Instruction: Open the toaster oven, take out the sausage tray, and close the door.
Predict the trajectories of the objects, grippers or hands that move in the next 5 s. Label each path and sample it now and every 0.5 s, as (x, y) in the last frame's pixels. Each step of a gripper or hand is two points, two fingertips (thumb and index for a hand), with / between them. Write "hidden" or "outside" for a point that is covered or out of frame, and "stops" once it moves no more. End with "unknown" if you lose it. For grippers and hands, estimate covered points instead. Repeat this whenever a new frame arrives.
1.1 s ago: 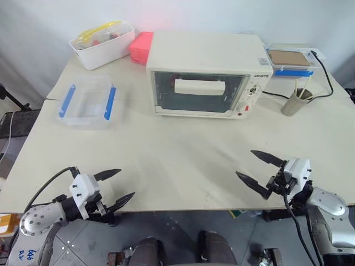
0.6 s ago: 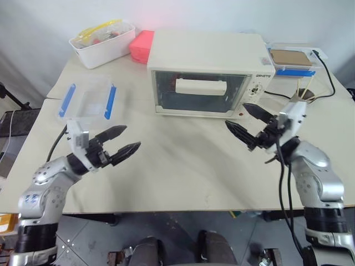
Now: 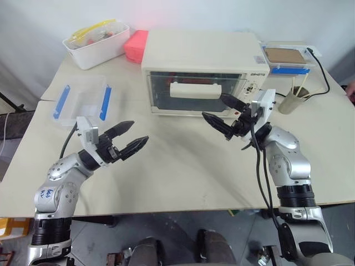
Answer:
glass oven door with white handle: (193, 93) (192, 118) (192, 123) (191, 129) (190, 134) (187, 135) (184, 134) (182, 133) (187, 135) (190, 134) (191, 135)
metal baking tray: (191, 83) (190, 83) (190, 83) (191, 83) (191, 83) (186, 83) (184, 87) (181, 91) (185, 107) (183, 122) (177, 123)
tapered red sausage: (170, 79) (169, 79) (169, 79) (170, 79) (170, 79) (165, 79) (163, 83) (161, 87) (167, 104) (173, 125) (171, 128)
straight red sausage: (196, 81) (196, 81) (196, 81) (197, 81) (197, 81) (192, 81) (190, 86) (189, 92) (194, 111) (193, 133) (187, 132)
left gripper: (134, 122)/(149, 137) (126, 96)/(135, 103) (140, 105)/(146, 109) (143, 120)/(150, 128) (143, 133)/(152, 142) (133, 131)/(148, 142) (140, 109)/(153, 120) (147, 87)/(158, 98) (146, 82)/(157, 93) (142, 103)/(146, 109) (145, 121)/(142, 125)
right gripper: (220, 96)/(202, 113) (214, 131)/(201, 156) (217, 120)/(200, 145) (220, 108)/(198, 132) (218, 94)/(196, 115) (199, 80)/(192, 89) (195, 91)/(192, 97) (192, 102)/(191, 106) (195, 123)/(197, 127) (194, 138)/(196, 143) (191, 139)/(192, 144)
human hand: (347, 94)/(354, 103) (339, 86)/(345, 91) (337, 86)/(344, 91) (337, 86)/(345, 91) (337, 86)/(344, 91) (332, 83)/(338, 89) (332, 82)/(338, 87) (332, 81)/(338, 86) (339, 85)/(345, 89) (342, 89)/(349, 93) (343, 90)/(349, 94)

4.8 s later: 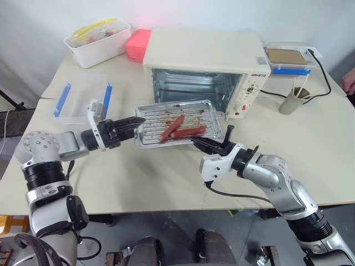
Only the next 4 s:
glass oven door with white handle: (191, 135) (190, 134) (189, 134) (191, 129) (194, 104) (201, 94) (209, 94) (211, 94) (200, 93)
metal baking tray: (179, 124) (174, 123) (150, 124) (110, 141) (98, 137) (128, 144) (187, 152) (202, 155) (195, 155)
tapered red sausage: (172, 128) (170, 129) (150, 131) (112, 144) (100, 139) (126, 146) (183, 156) (209, 158) (202, 157)
straight red sausage: (189, 132) (186, 132) (168, 132) (131, 142) (118, 134) (144, 146) (197, 165) (221, 164) (214, 163)
left gripper: (146, 119)/(143, 124) (145, 123)/(142, 127) (125, 130)/(123, 134) (87, 150)/(86, 154) (80, 151)/(81, 155) (107, 154)/(106, 158) (163, 152)/(160, 156) (182, 150)/(179, 152) (128, 157)/(134, 171)
right gripper: (191, 139)/(193, 144) (191, 138)/(191, 145) (206, 140)/(204, 152) (238, 145)/(238, 147) (242, 114)/(242, 117) (249, 137)/(245, 152) (264, 171)/(255, 199) (268, 171)/(257, 198) (264, 148)/(252, 176)
human hand: (344, 90)/(351, 94) (342, 89)/(348, 94) (340, 89)/(346, 93) (341, 90)/(347, 95) (341, 91)/(348, 96) (347, 92)/(352, 97) outside outside (327, 37)/(308, 30)

